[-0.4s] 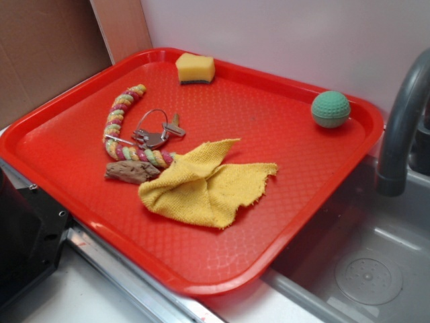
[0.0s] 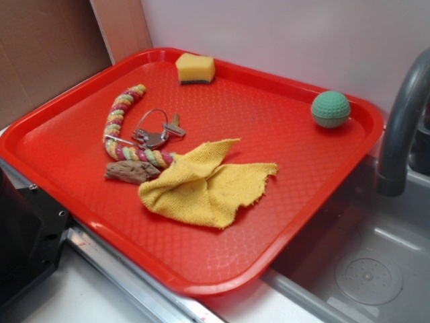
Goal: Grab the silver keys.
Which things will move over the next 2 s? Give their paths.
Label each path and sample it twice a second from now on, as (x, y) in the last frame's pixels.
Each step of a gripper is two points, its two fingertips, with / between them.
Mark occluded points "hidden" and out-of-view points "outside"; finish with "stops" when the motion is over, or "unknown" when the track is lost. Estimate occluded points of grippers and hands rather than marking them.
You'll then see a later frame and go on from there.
silver keys on wire ring: (150, 133) (150, 133) (150, 133) (149, 136) (136, 128)
robot's right gripper: outside (77, 74)/(114, 83) (110, 116)/(145, 131) (143, 134)/(160, 145) (141, 132)/(149, 137)

